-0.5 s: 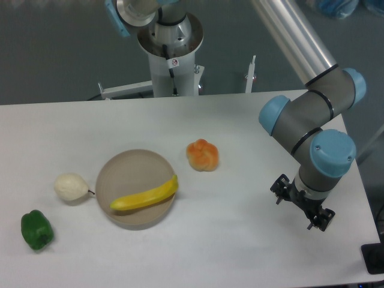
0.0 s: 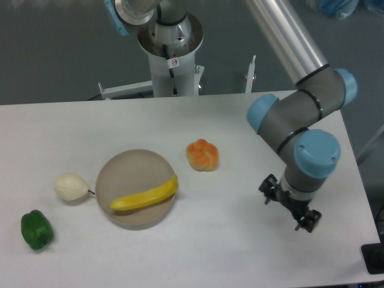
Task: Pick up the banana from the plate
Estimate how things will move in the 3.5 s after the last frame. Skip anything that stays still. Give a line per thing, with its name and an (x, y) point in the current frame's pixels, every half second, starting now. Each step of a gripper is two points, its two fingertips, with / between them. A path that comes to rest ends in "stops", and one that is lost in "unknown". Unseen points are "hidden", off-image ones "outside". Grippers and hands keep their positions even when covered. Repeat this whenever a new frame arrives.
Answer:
yellow banana: (146, 197) (146, 197) (146, 197) (146, 197) (146, 197) (145, 203) (179, 209) (242, 216)
gripper: (296, 227)/(268, 204) (225, 207)/(202, 183) (182, 193)/(163, 167) (177, 190)/(159, 166) (181, 196)/(163, 173) (175, 191)/(173, 188) (188, 190)/(186, 188) (267, 193)/(265, 192)

